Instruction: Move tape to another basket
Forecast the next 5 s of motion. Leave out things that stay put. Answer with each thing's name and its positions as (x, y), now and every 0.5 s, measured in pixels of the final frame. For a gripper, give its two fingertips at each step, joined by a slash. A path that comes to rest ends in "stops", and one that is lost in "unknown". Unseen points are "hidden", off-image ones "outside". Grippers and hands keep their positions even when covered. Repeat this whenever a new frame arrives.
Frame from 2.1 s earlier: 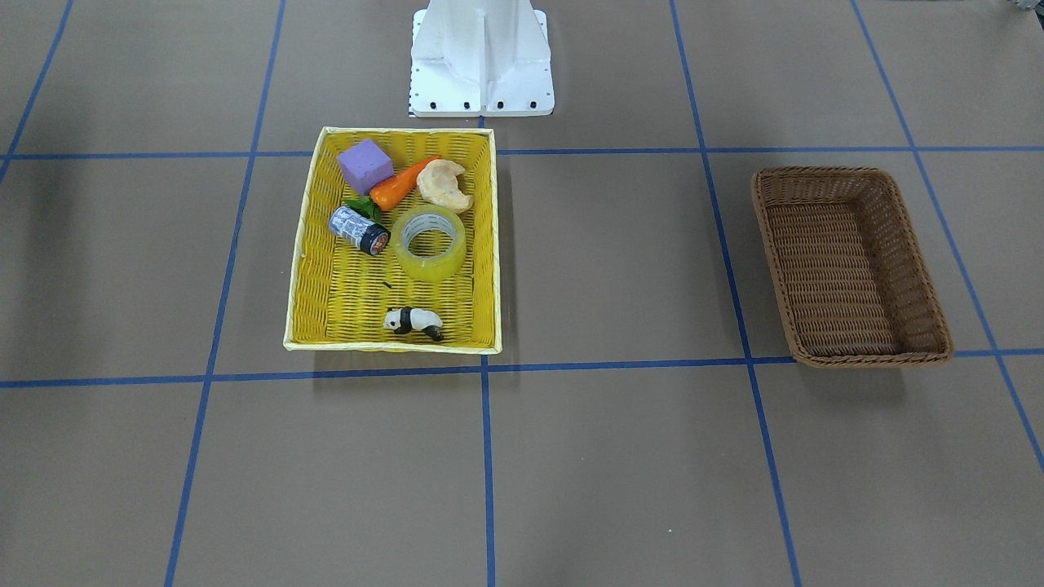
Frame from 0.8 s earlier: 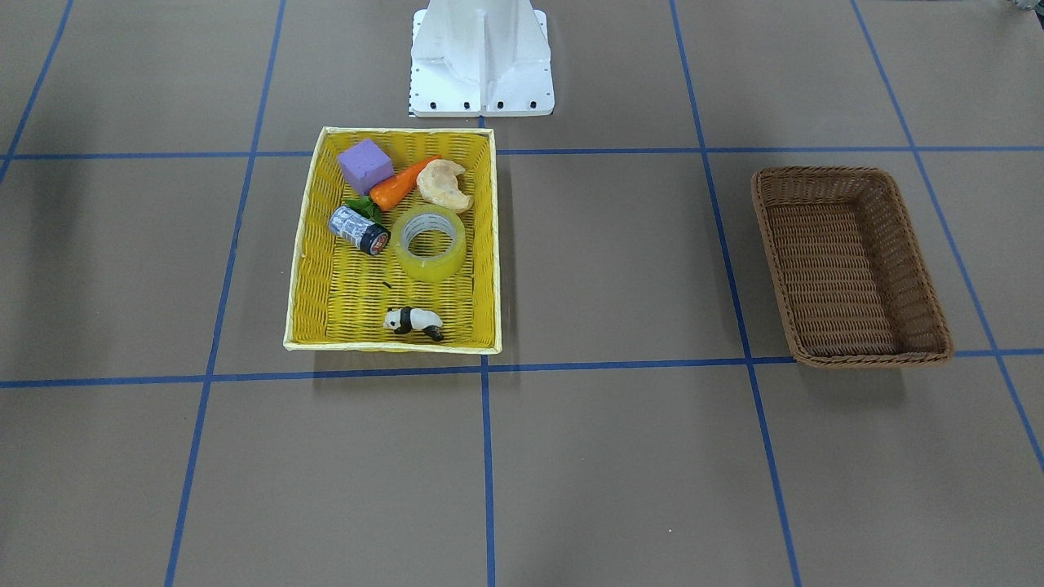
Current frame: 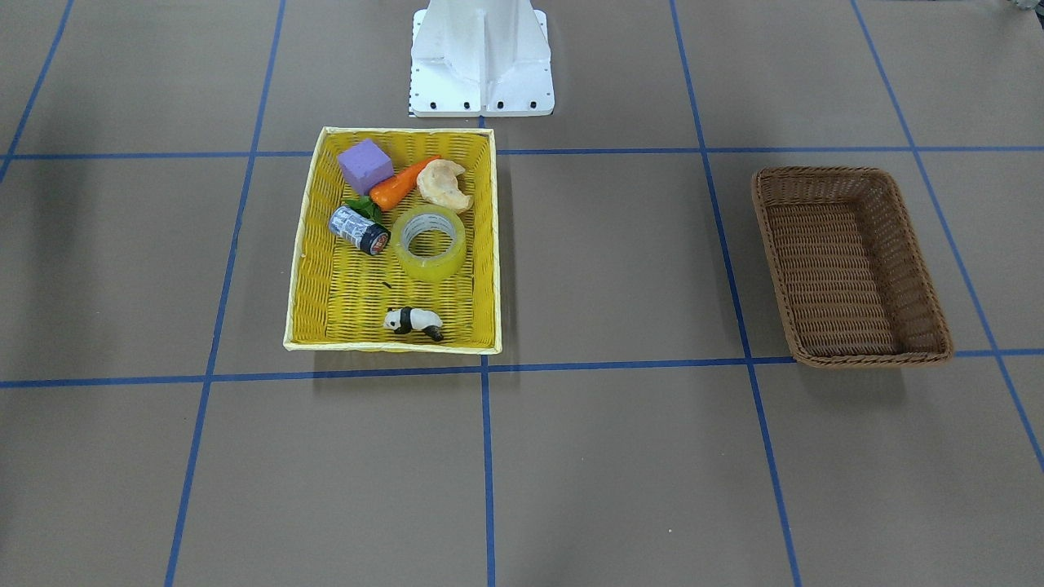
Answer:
yellow tape roll: (429, 241) (429, 241) (429, 241) (429, 241) (429, 241) (429, 241) (429, 241) (429, 241) (436, 236) (446, 229) (464, 212)
robot's left gripper: outside outside outside outside outside outside outside outside outside outside outside/(1024, 215)
robot's right gripper: outside outside (104, 262)/(32, 294) (281, 244)/(218, 281) (388, 221)/(335, 256) (405, 229)/(354, 262) (419, 234)/(369, 264) (424, 245)/(380, 272) (417, 260)/(400, 270) (422, 246)/(410, 251) (438, 219)/(425, 223)

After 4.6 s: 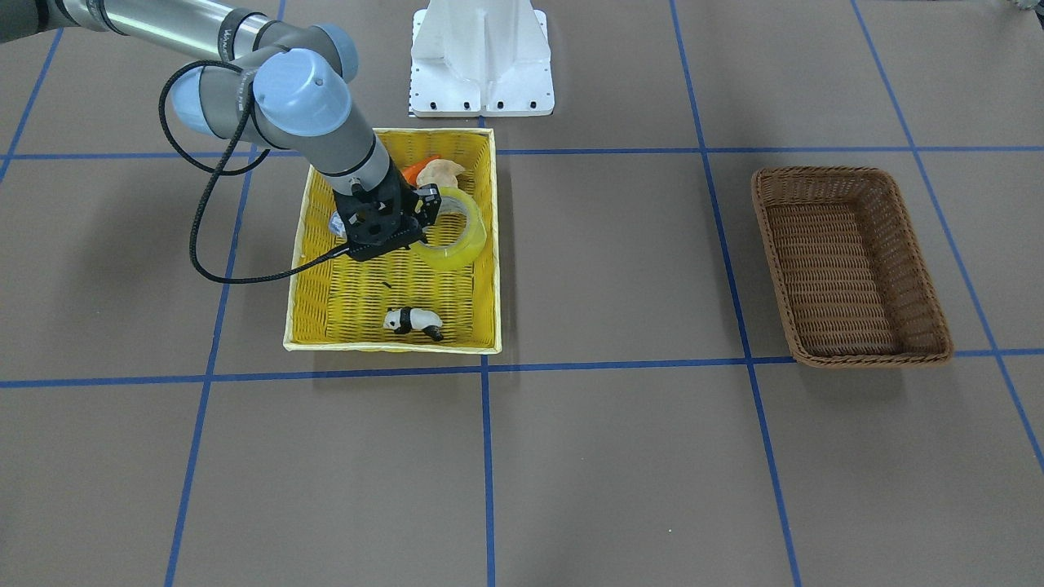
yellow tape roll: (447, 228) (467, 209) (488, 189) (502, 179) (509, 178) (517, 178) (530, 152) (542, 128) (543, 112) (550, 100) (556, 88)
robot's left gripper: outside outside/(1015, 216) (971, 252)/(926, 228) (886, 257)/(844, 228) (821, 278)/(776, 244) (746, 259)/(712, 230) (698, 212)/(684, 189) (644, 163)/(648, 131) (622, 137)/(629, 100) (609, 129)/(615, 90) (595, 111)/(601, 73)
robot's right gripper: (424, 242)/(411, 247) (444, 215)/(431, 219) (469, 196)/(457, 201) (484, 190)/(473, 195) (491, 195)/(480, 200) (499, 194)/(490, 199) (513, 168)/(504, 174) (530, 146)/(523, 152) (538, 128)/(534, 135) (553, 107)/(550, 114) (555, 103)/(552, 109)

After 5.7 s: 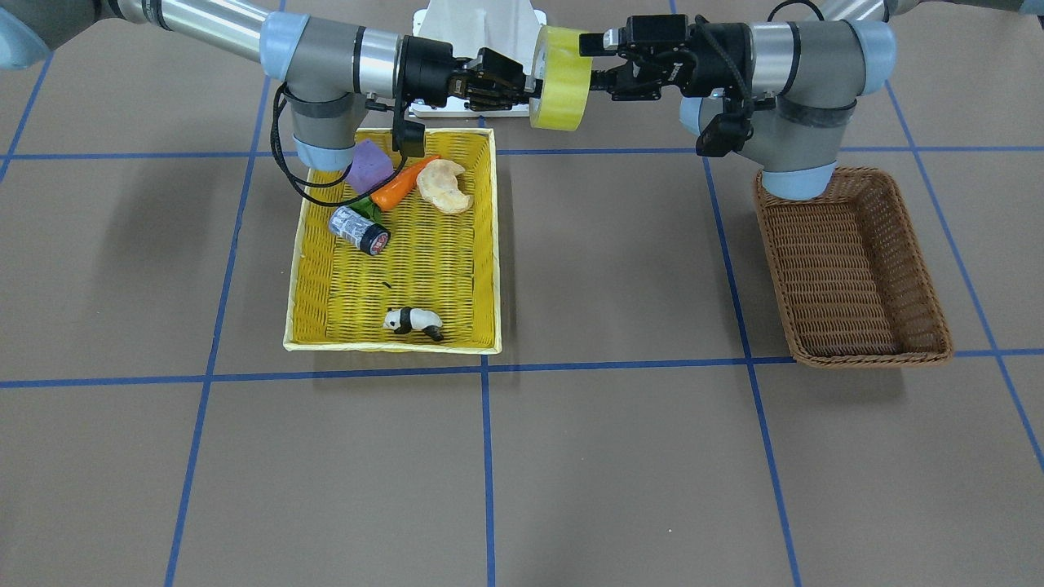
yellow tape roll: (561, 78) (561, 78) (568, 73) (605, 97) (654, 135) (730, 218) (792, 263) (836, 263) (881, 264) (899, 263) (878, 261)
robot's left gripper: (577, 80)/(582, 44) (566, 64)/(569, 38) (566, 55)/(567, 45) (573, 54)/(575, 44) (658, 123)/(662, 113) (735, 217)/(736, 210) (783, 278)/(779, 273) (839, 294)/(833, 293) (899, 288)/(889, 288) (875, 255)/(863, 257) (855, 247)/(844, 251)
robot's right gripper: (557, 94)/(554, 100) (557, 94)/(554, 100) (557, 86)/(548, 102) (519, 89)/(511, 120) (427, 169)/(417, 202) (282, 270)/(257, 300) (130, 317)/(94, 339) (17, 328)/outside outside outside outside

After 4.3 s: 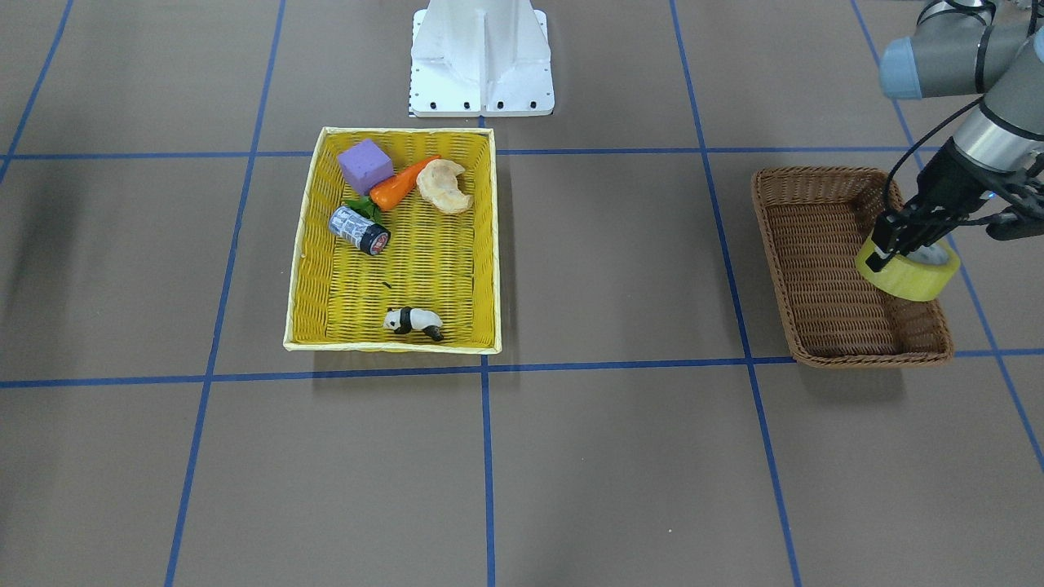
yellow tape roll: (907, 264) (887, 262) (866, 260) (854, 262) (850, 268) (846, 272) (843, 273) stops
robot's left gripper: (883, 267)/(872, 269) (865, 247)/(853, 250) (839, 257)/(827, 260) (831, 270)/(820, 273) (825, 274)/(814, 277) (821, 277)/(808, 281) (828, 274)/(801, 281) (846, 256)/(795, 261) (984, 242)/(920, 232) outside outside

